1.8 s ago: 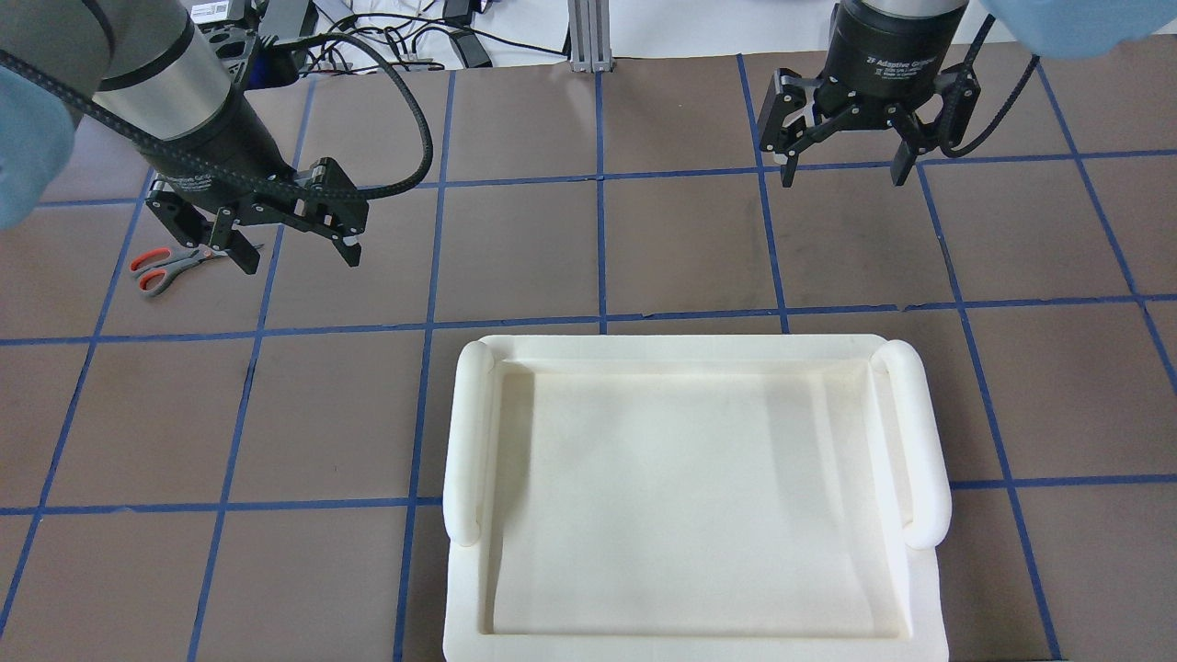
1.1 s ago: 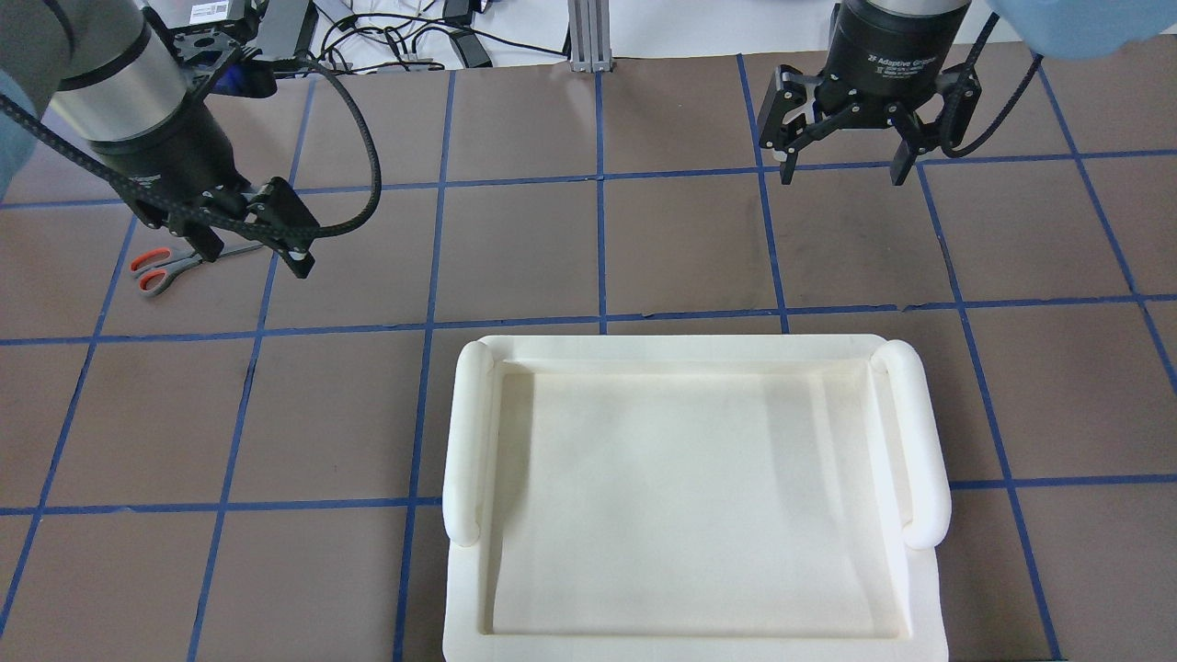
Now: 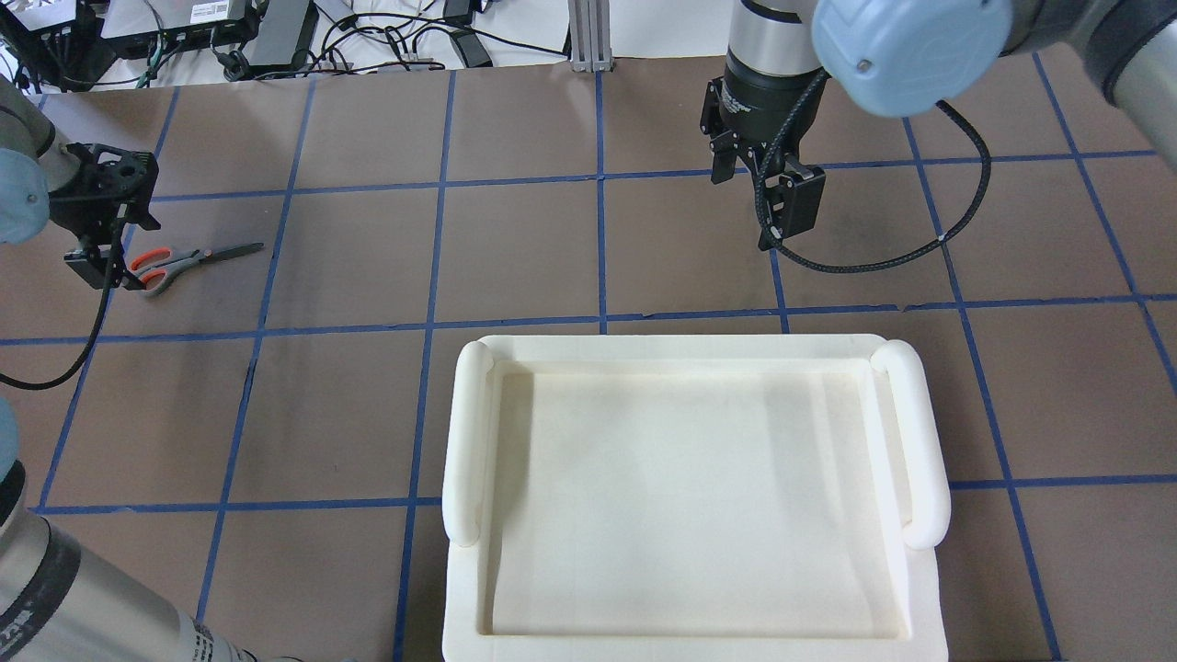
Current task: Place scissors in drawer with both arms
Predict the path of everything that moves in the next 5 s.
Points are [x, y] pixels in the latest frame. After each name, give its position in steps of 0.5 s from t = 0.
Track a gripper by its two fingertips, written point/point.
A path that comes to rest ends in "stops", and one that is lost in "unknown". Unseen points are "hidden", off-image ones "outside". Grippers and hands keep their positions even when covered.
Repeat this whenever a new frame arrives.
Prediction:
orange-handled scissors: [189, 263] [189, 263] [189, 263] [189, 263] [189, 263] [189, 264] [186, 265] [181, 258] [178, 236] [203, 191] [291, 192]
robot's left gripper: [153, 232]/[139, 286] [177, 230]/[158, 281] [186, 232]/[171, 280] [190, 238]/[175, 284] [195, 244]/[180, 289] [195, 251]/[182, 287] [192, 261]/[186, 279] [188, 253]/[182, 271] [189, 228]/[181, 247] [215, 175]/[205, 198] [341, 164]/[327, 191]
robot's right gripper: [726, 182]/[771, 243] [677, 226]/[704, 284] [650, 255]/[669, 310] [655, 284]/[667, 337] [655, 299]/[663, 351] [658, 310]/[664, 361] [663, 327]/[668, 376] [663, 333]/[668, 381] [664, 341]/[669, 389] [658, 328]/[663, 377] [651, 304]/[663, 354]

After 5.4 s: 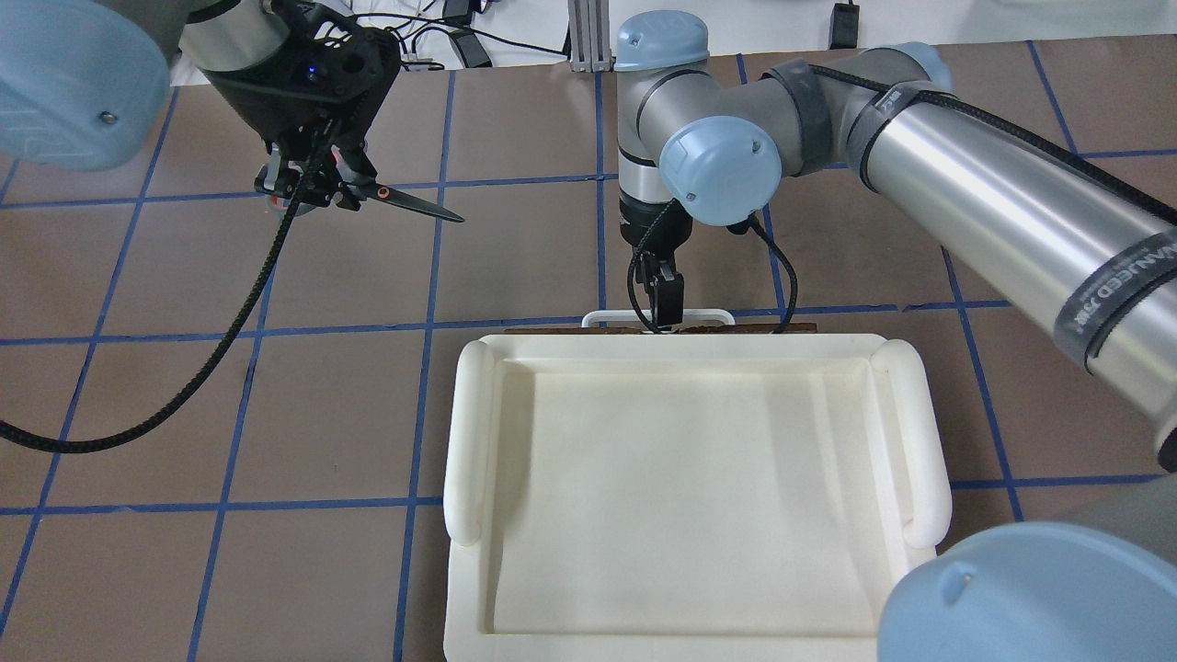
orange-handled scissors: [361, 193] [360, 197] [356, 200] [353, 199] [354, 203] [355, 211] [357, 221] [357, 223] [358, 224] [382, 229] [439, 242]
wooden drawer with white handle: [662, 419] [662, 409] [662, 393] [663, 377] [662, 358] [664, 347] [664, 338] [664, 329] stops
robot's left gripper: [366, 180]/[353, 207] [366, 188]/[353, 214] [360, 188]/[347, 214] [358, 189]/[346, 216] [360, 193]/[348, 220] [361, 204]/[350, 231] [362, 211]/[350, 237] [361, 212]/[350, 239] [362, 214]/[350, 241] [369, 215]/[359, 242] [438, 231]/[430, 258]
robot's right gripper: [648, 284]/[663, 334] [643, 267]/[658, 316] [649, 251]/[666, 300] [646, 235]/[663, 283] [646, 223]/[664, 271] [652, 213]/[673, 260] [653, 206]/[674, 252] [654, 195]/[676, 241] [671, 173]/[697, 220] [715, 117]/[771, 161] [778, 113]/[863, 135]

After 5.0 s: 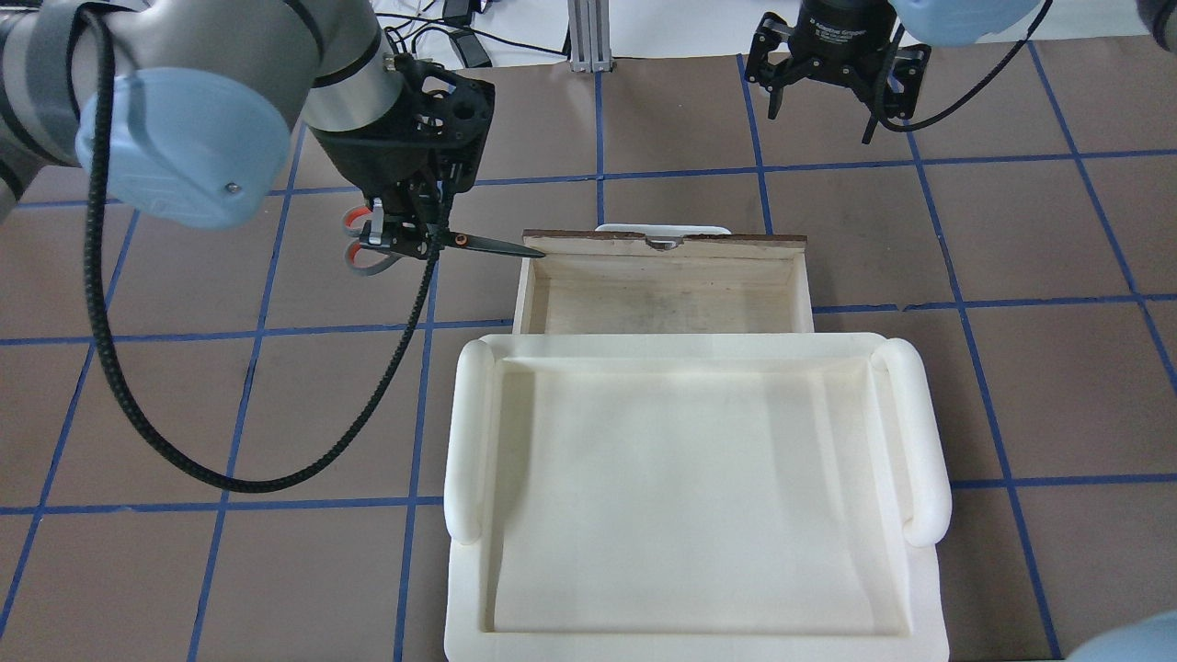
orange-handled scissors: [436, 241] [527, 274] [560, 280] [598, 285] [618, 300] [639, 317] [640, 329] [637, 335] [633, 341] stops
robot's left gripper: [434, 230]/[426, 257] [523, 259]/[515, 286] [574, 257]/[568, 284] [600, 279]/[598, 304] [618, 294]/[617, 319] [631, 310]/[630, 335] [632, 324]/[630, 348] [631, 330]/[630, 354] [637, 314]/[635, 364] [628, 271]/[628, 329] [529, 225]/[556, 278]
robot's right gripper: [777, 112]/[862, 135] [755, 114]/[847, 123] [784, 105]/[879, 109] [805, 97]/[901, 103] [806, 109]/[903, 116] stops

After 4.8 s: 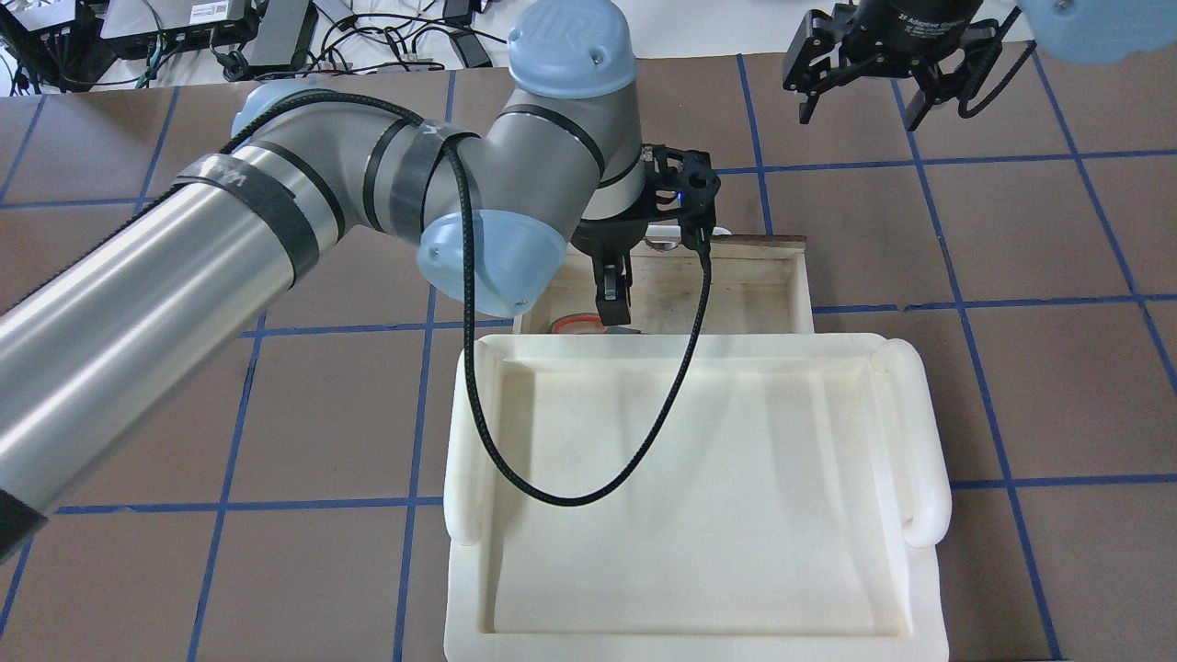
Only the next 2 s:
robot's left gripper: [573, 237]/[589, 293] [417, 199]/[474, 239] [318, 195]/[402, 210] [285, 218]/[379, 218] [266, 225]/[359, 217]
robot's right gripper: [805, 115]/[902, 122] [778, 126]/[874, 128] [772, 135]/[867, 132] [778, 143]/[873, 136] [781, 145]/[877, 137]

